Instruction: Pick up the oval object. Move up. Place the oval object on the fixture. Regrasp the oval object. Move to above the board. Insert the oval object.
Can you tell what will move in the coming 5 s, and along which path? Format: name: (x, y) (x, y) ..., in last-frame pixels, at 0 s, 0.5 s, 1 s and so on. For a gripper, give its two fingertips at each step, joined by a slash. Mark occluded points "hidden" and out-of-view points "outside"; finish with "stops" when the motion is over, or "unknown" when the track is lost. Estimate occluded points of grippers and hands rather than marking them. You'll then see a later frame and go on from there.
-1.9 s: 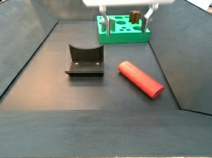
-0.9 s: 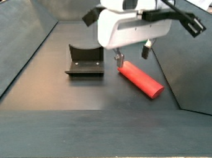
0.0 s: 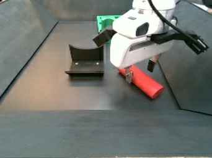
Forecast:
red oval peg: (141, 79) (141, 79) (141, 79) (143, 80) (144, 74) (145, 66) (148, 57) (153, 42) (153, 28) (133, 30) (115, 31)
gripper: (130, 81)/(148, 72) (130, 86)/(148, 78) (136, 84)/(144, 80) (135, 84)/(144, 80) (137, 80)/(145, 76) (138, 71)/(147, 67) (140, 60)/(149, 56) (143, 47)/(153, 44) (143, 33)/(154, 31) (122, 33)/(134, 34) (107, 34)/(119, 35)

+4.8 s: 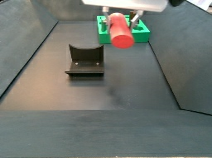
red oval peg: (121, 30) (106, 32) (90, 17) (85, 15) (86, 17) (87, 26) (86, 42) (85, 49) stops
gripper: (112, 34)/(125, 35) (99, 35)/(110, 36) (82, 19)/(95, 20) (78, 16)/(91, 17) (79, 14)/(91, 15) (80, 24)/(92, 24) (80, 45)/(91, 44) (80, 52)/(91, 52) (73, 51)/(96, 51) (70, 35)/(96, 35) (71, 24)/(98, 24)

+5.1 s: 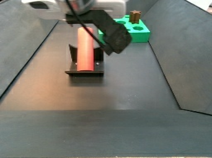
gripper: (73, 24)/(100, 24) (89, 24)/(116, 24) (106, 30)/(131, 32) (109, 30)/(130, 34) (111, 31)/(128, 37) (113, 33)/(124, 37) (115, 34)/(120, 36) (113, 34)/(115, 35) (104, 35)/(104, 35) (97, 35)/(95, 35) (92, 35)/(89, 35)

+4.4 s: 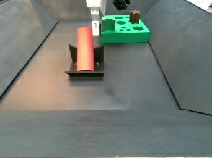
red oval peg: (85, 49) (85, 49) (85, 49) (85, 49) (85, 49) (85, 49) (85, 49) (85, 49) (85, 49) (84, 46) (83, 42)
gripper: (98, 35)/(97, 35) (93, 35)/(90, 35) (88, 35)/(84, 35) (88, 35)/(84, 35) (88, 35)/(84, 35) (88, 35)/(84, 35) (88, 35)/(84, 35) (88, 35)/(84, 35) (88, 35)/(84, 35) (88, 35)/(84, 35) (85, 35)/(83, 35)

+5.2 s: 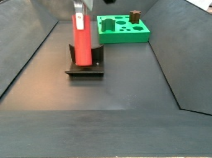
red oval peg: (82, 41) (77, 23) (73, 8) (69, 2) hidden hidden hidden hidden hidden hidden hidden
gripper: (83, 30)/(81, 29) (78, 7)/(75, 4) outside outside outside outside outside outside outside outside outside

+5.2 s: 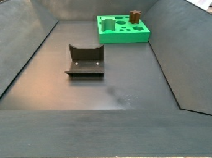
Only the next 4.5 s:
red oval peg: hidden hidden hidden (114, 0) (115, 1) (115, 1) (115, 2) (117, 3) (119, 5) (120, 6)

